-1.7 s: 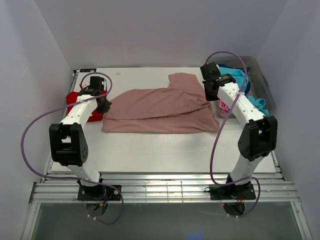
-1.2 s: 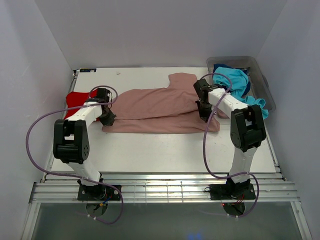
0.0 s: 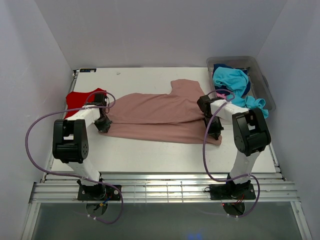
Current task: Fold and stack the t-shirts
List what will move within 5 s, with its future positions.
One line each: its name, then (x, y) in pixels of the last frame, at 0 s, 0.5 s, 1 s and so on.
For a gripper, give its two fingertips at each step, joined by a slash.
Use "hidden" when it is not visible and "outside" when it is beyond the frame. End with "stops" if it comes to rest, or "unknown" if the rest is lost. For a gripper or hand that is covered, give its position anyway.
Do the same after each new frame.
robot's left gripper: (106, 131)/(106, 131) (103, 140)/(103, 140) (105, 125)/(105, 125) (110, 128)/(110, 128) (111, 131)/(111, 131) (112, 125)/(112, 125) (111, 130)/(111, 130) (109, 137)/(109, 137) (107, 140)/(107, 140) (108, 135)/(108, 135) (106, 139)/(106, 139)
robot's right gripper: (217, 138)/(217, 138) (217, 135)/(217, 135) (197, 121)/(197, 121) (192, 128)/(192, 128) (191, 132)/(191, 132) (191, 134)/(191, 134) (191, 133)/(191, 133) (188, 130)/(188, 130) (189, 136)/(189, 136) (188, 138)/(190, 138) (184, 122)/(188, 121)

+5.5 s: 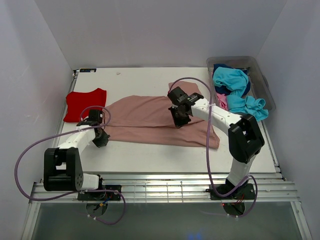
robot's left gripper: (105, 144)/(105, 144) (107, 135)/(107, 135) (106, 136)/(106, 136) (105, 141)/(105, 141) (105, 140)/(105, 140) (106, 134)/(106, 134) (106, 127)/(106, 127) (106, 125)/(106, 125) (106, 117)/(106, 117) (103, 134)/(108, 131) (104, 130)/(108, 126)
robot's right gripper: (177, 127)/(177, 127) (171, 132)/(171, 132) (173, 132)/(173, 132) (166, 131)/(166, 131) (164, 137)/(164, 137) (163, 137)/(163, 137) (163, 137)/(163, 137) (164, 137)/(164, 137) (163, 137)/(164, 137) stops

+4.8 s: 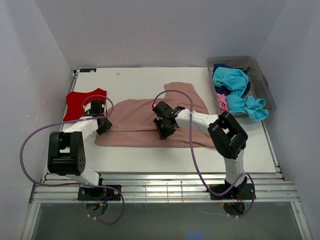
dusty pink t-shirt: (161, 121) (161, 121) (160, 121) (160, 121) (161, 121) (162, 121) (165, 122) (165, 122) (165, 124) (165, 126) (165, 127)
robot's left gripper: (104, 131)/(108, 127) (106, 127)/(106, 127) (105, 114)/(105, 114) (103, 119)/(108, 114) (111, 112)/(111, 112) (143, 127)/(143, 127) (156, 132)/(156, 132) (157, 132)/(157, 132) (156, 136)/(156, 136) (156, 139)/(156, 139) (150, 128)/(150, 128)
robot's right gripper: (161, 138)/(164, 137) (162, 138)/(164, 137) (163, 138)/(163, 138) (163, 138)/(163, 137) (175, 134)/(176, 134) (187, 118)/(190, 117) (189, 114)/(192, 113) (190, 120)/(190, 120) (185, 108)/(185, 108) (182, 115)/(190, 113) (193, 112)/(193, 112)

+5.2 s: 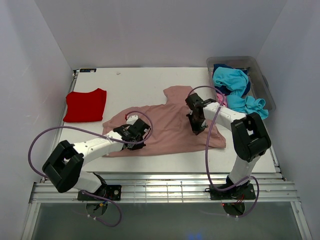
dusty pink t-shirt: (165, 127) (165, 128) (163, 132) (163, 133) (163, 133) stops
robot's left gripper: (140, 146)/(140, 146) (136, 151)/(136, 151) (133, 154)/(133, 154) (134, 126)/(146, 122) (120, 114)/(131, 111) (117, 120)/(128, 116) (115, 127)/(125, 123) (117, 134)/(126, 130) (118, 136)/(128, 131) stops
robot's right gripper: (196, 133)/(196, 133) (194, 143)/(194, 143) (193, 148)/(193, 148) (185, 95)/(192, 94) (194, 95)/(201, 94) (192, 97)/(199, 96) (192, 97)/(192, 97) (190, 99)/(190, 99) (191, 121)/(193, 121) (187, 104)/(190, 103) (193, 120)/(197, 120)

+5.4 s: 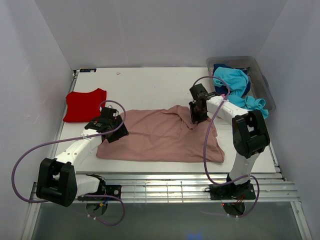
robot's left gripper: (118, 138)/(128, 134) (117, 138)/(127, 134) (117, 141)/(126, 136) (117, 141)/(126, 136) (116, 143)/(126, 138) (116, 135)/(126, 130) (107, 112)/(117, 108) (104, 113)/(114, 109) (108, 122)/(117, 118) (112, 120)/(112, 120) (121, 131)/(121, 130)
robot's right gripper: (194, 122)/(198, 122) (195, 124)/(195, 124) (178, 121)/(179, 121) (180, 121)/(183, 120) (178, 124)/(184, 122) (180, 126)/(180, 126) (191, 102)/(191, 102) (196, 103)/(196, 103) (195, 104)/(195, 104) (196, 109)/(196, 109) (195, 110)/(195, 110)

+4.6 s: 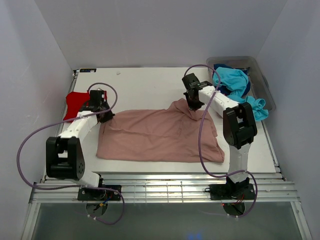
robot's left gripper: (112, 117)/(112, 117) (121, 134)/(124, 133) (115, 114)/(120, 112) (119, 123)/(123, 121) (122, 127)/(126, 125) (123, 121)/(123, 121) (120, 105)/(121, 105) (125, 127)/(129, 125) (129, 129)/(129, 129) (120, 109)/(120, 109) (111, 108)/(111, 108)
robot's right gripper: (195, 109)/(195, 109) (195, 111)/(195, 111) (196, 112)/(196, 112) (196, 113)/(196, 113) (196, 113)/(196, 113) (196, 113)/(196, 113) (196, 112)/(196, 112) (196, 112)/(196, 112) (196, 112)/(196, 112) (196, 112)/(196, 112) (194, 91)/(194, 91)

